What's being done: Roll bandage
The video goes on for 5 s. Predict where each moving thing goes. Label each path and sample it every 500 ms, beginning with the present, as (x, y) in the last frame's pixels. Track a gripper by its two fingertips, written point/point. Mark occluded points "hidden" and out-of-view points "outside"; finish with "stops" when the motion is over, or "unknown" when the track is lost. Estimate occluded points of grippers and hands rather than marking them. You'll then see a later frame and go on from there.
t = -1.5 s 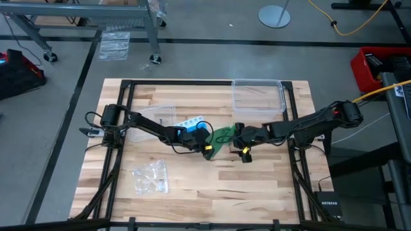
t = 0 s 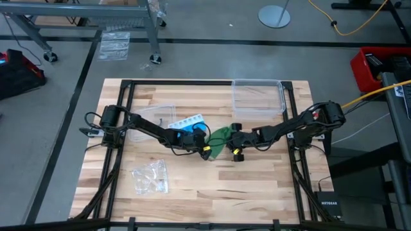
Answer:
robot's left gripper: (208, 146)/(208, 146) (204, 146)/(204, 146) (199, 150)/(199, 150) (191, 149)/(191, 149) (198, 149)/(198, 149) (206, 147)/(206, 147) (206, 154)/(206, 154) (201, 159)/(201, 159) (196, 159)/(196, 159) (196, 160)/(196, 160) (203, 162)/(203, 162)
robot's right gripper: (227, 146)/(226, 141) (233, 148)/(233, 143) (237, 149)/(236, 144) (239, 151)/(238, 146) (243, 153)/(242, 149) stops

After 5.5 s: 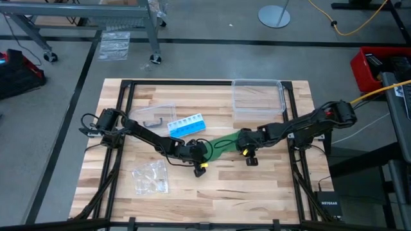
robot's left gripper: (208, 161)/(208, 161) (209, 159)/(209, 159) (207, 152)/(207, 152) (202, 151)/(202, 151) stops
robot's right gripper: (240, 155)/(240, 150) (242, 153)/(241, 150) (249, 140)/(249, 139) (249, 137)/(249, 137) (250, 137)/(250, 136) (250, 138)/(250, 138) (252, 132)/(252, 132) (262, 130)/(262, 130) (258, 135)/(258, 135) (240, 132)/(240, 132) (276, 109)/(276, 109)

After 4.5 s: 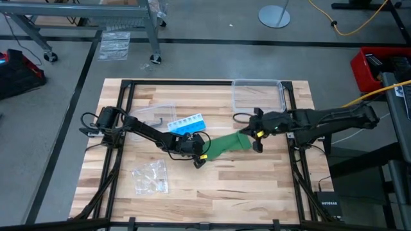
green cloth bandage: (224, 144) (224, 144) (225, 144) (225, 144) (224, 144) (221, 144) (219, 145) (217, 145) (214, 147) stops
robot's right gripper: (240, 132)/(240, 132) (276, 109)/(276, 109) (262, 128)/(262, 128) (253, 136)/(253, 136) (250, 139)/(250, 139) (243, 141)/(243, 141) (240, 141)/(240, 141) (235, 143)/(235, 143) (231, 144)/(231, 143) (237, 139)/(237, 139) (233, 143)/(233, 143)

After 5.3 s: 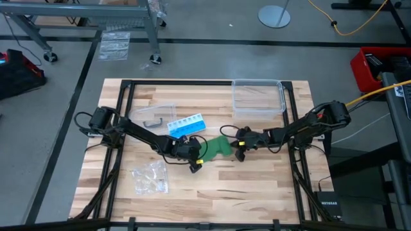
green cloth bandage: (213, 148) (213, 148) (213, 148) (213, 148) (213, 148) (211, 148) (208, 149) (205, 149) stops
robot's right gripper: (230, 144)/(230, 144) (223, 145)/(223, 145) (222, 146)/(223, 146) (233, 139)/(233, 139) (237, 141)/(237, 141) (229, 146)/(229, 146) (220, 147)/(220, 147) (212, 151)/(212, 151) (219, 145)/(219, 145) (226, 143)/(226, 143) (220, 147)/(220, 147)

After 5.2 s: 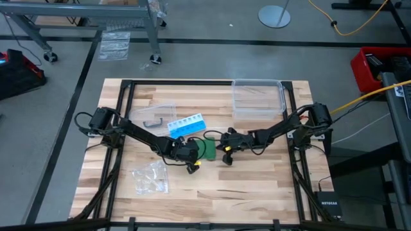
green cloth bandage: (203, 148) (201, 148) (202, 149) (203, 149) (203, 150) (202, 149) (200, 149) (198, 149) (192, 146) (190, 145) (189, 144)
robot's left gripper: (196, 156)/(196, 156) (196, 156)/(196, 156) (195, 157)/(195, 157) (195, 157)/(195, 157) (195, 157)/(195, 157) (195, 157)/(195, 157) (195, 157)/(195, 157) (195, 161)/(195, 161) (195, 159)/(195, 159) (190, 149)/(190, 149) (183, 143)/(183, 143)
robot's right gripper: (217, 148)/(217, 147) (210, 147)/(210, 147) (208, 149)/(208, 149) (214, 146)/(214, 146) (219, 147)/(219, 147) (215, 150)/(215, 150) (210, 152)/(210, 151) (205, 151)/(205, 151) (200, 152)/(200, 152) (203, 152)/(203, 152) (204, 153)/(204, 152)

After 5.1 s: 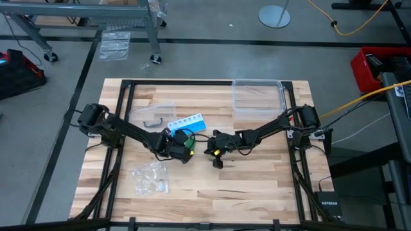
green cloth bandage: (189, 144) (194, 148) (198, 153) (203, 157) stops
robot's left gripper: (184, 143)/(184, 143) (198, 150)/(198, 150) (209, 147)/(209, 147) (203, 137)/(203, 137) (183, 176)/(183, 176) (198, 205)/(198, 205) (197, 203)/(199, 208) (177, 207)/(177, 208) (152, 197)/(152, 198) (152, 199)/(152, 200) (154, 194)/(158, 201)
robot's right gripper: (205, 153)/(205, 152) (207, 162)/(207, 160) (211, 168)/(210, 166) (222, 163)/(222, 161) (223, 161)/(222, 159) stops

